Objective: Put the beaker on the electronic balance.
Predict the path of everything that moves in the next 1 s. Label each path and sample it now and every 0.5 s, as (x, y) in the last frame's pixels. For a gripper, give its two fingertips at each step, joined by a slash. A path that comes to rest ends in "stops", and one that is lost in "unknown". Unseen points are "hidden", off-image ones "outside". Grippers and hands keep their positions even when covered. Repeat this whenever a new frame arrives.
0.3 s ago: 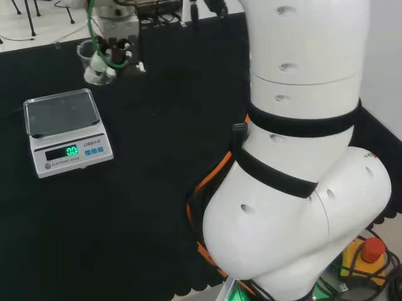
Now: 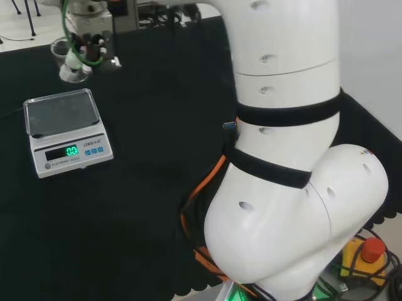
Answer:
clear glass beaker: (69, 60) (51, 85) (55, 102)
robot gripper: (70, 64)/(76, 53) (53, 88)/(57, 77) (58, 103)/(61, 93)

